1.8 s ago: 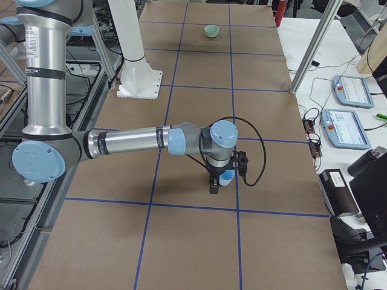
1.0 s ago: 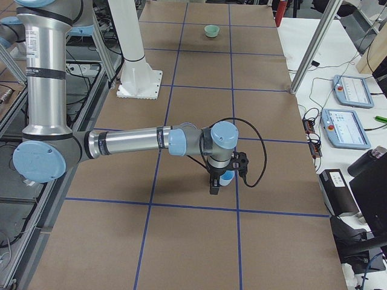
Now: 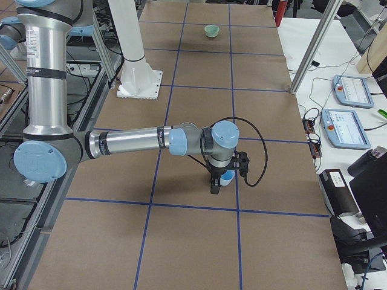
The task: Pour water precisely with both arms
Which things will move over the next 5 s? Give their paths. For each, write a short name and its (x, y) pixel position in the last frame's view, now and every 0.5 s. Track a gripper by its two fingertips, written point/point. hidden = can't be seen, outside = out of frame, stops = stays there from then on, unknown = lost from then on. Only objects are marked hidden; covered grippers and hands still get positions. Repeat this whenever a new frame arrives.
light green bowl: (212, 31) (212, 31) (212, 31) (212, 31) (212, 31) (212, 30) (224, 22) (229, 30) (227, 52) (225, 74) (224, 81)
robot's left gripper: (217, 1)/(218, 5) (216, 12)/(217, 16) (212, 22)/(213, 26) (209, 27)/(209, 31) (208, 29)/(209, 32) (211, 28)/(211, 28) (221, 20)/(221, 20) (227, 24)/(228, 24) (222, 53)/(222, 53) (220, 75)/(220, 75) (220, 81)/(220, 81)
robot's right gripper: (213, 171)/(213, 191) (214, 172)/(214, 192) (216, 172)/(216, 192) (216, 172)/(216, 192) (216, 173)/(216, 192) (216, 172)/(216, 192) (216, 172)/(217, 192) (217, 171)/(217, 191) (218, 170)/(219, 190) (220, 168)/(220, 188) (220, 166)/(221, 186)

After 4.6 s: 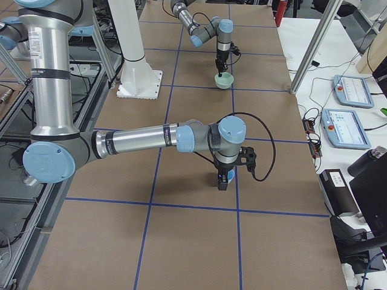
robot's left gripper: (219, 78)/(220, 78) (220, 81)/(221, 82) (221, 74)/(227, 79) (224, 71)/(230, 76) (226, 68)/(232, 73) stops
robot's right gripper: (220, 168)/(221, 187) (222, 165)/(223, 185) (232, 154)/(232, 174) (226, 157)/(223, 175) (212, 164)/(207, 181) (209, 158)/(205, 174) (209, 161)/(207, 176) (212, 164)/(211, 179) (215, 167)/(214, 182) (218, 167)/(217, 182) (219, 167)/(220, 182)

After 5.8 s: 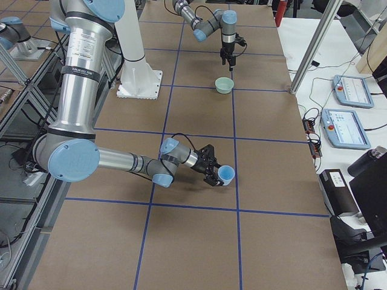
light blue cup: (226, 175) (226, 175) (227, 175) (229, 175) (238, 170) (247, 142) (253, 110) (242, 99) (230, 89) (221, 81) (219, 82)
robot's left gripper: (224, 66)/(230, 72) (224, 66)/(230, 72) (224, 66)/(230, 72) (224, 66)/(230, 72) (225, 65)/(231, 71) (229, 60)/(235, 65) (230, 48)/(234, 53) (229, 37)/(231, 43) (228, 34)/(229, 39) stops
robot's right gripper: (223, 170)/(223, 184) (226, 170)/(227, 184) (229, 171)/(230, 185) (231, 171)/(232, 184) (238, 168)/(240, 180) (248, 141)/(253, 152) (250, 105)/(259, 113) (237, 86)/(247, 91) (227, 83)/(236, 85) (217, 83)/(226, 83) (216, 85)/(225, 82)

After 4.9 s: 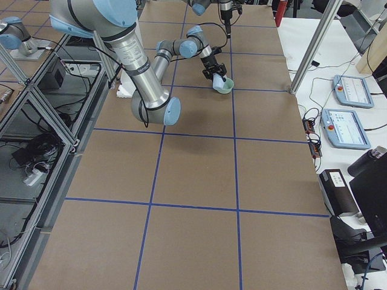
light blue cup: (219, 82) (221, 82) (223, 82) (223, 81) (223, 80) (225, 79) (227, 77) (229, 74) (229, 92) (230, 110) (230, 127)
robot's right gripper: (216, 85)/(225, 83) (218, 86)/(226, 82) (220, 87)/(229, 83) (222, 86)/(230, 80) (222, 86)/(230, 80) (222, 83)/(229, 78) (224, 81)/(231, 78) (228, 73)/(234, 74) (231, 77)/(234, 84) (235, 105)/(234, 112) (233, 127)/(230, 136)

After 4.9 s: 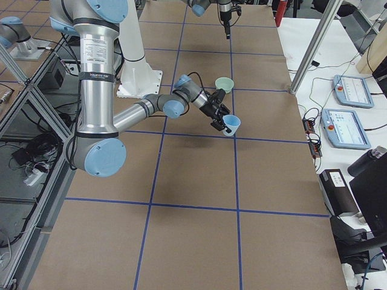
light blue cup: (230, 125) (225, 134) (221, 140) (219, 139) (218, 140) stops
robot's left gripper: (226, 35)/(227, 40) (226, 35)/(227, 40) (226, 35)/(227, 41) (226, 35)/(227, 41) (226, 35)/(227, 41) (226, 35)/(227, 41) (226, 35)/(227, 41) (226, 35)/(227, 41) (226, 35)/(227, 41) (226, 37)/(228, 42) (228, 47)/(232, 53)
robot's right gripper: (234, 124)/(231, 133) (228, 137)/(226, 146) (224, 137)/(222, 146) (222, 137)/(219, 146) (221, 138)/(219, 147) (220, 140)/(218, 148) (220, 137)/(218, 147) (220, 132)/(217, 144) (218, 126)/(216, 137) (226, 122)/(226, 133) (242, 128)/(247, 139)

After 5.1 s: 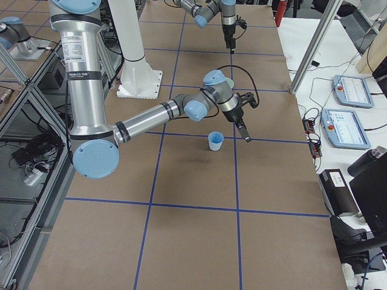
light green bowl: (224, 85) (224, 85) (224, 85) (226, 81) (229, 76) (228, 67) (219, 47) (212, 39) (210, 38) (211, 40) (212, 42)
robot's left gripper: (228, 50)/(232, 55) (221, 66)/(226, 71) (220, 77)/(224, 83) (221, 80)/(224, 85) (224, 81)/(224, 81) (226, 63)/(226, 64) (218, 44)/(218, 45) (211, 37)/(211, 37) (209, 36)/(209, 36) (211, 39)/(211, 39) (212, 34)/(212, 38)
robot's right gripper: (244, 130)/(249, 141) (246, 147)/(251, 162) (243, 158)/(246, 174) (242, 160)/(246, 176) (242, 159)/(246, 176) (242, 158)/(245, 175) stops

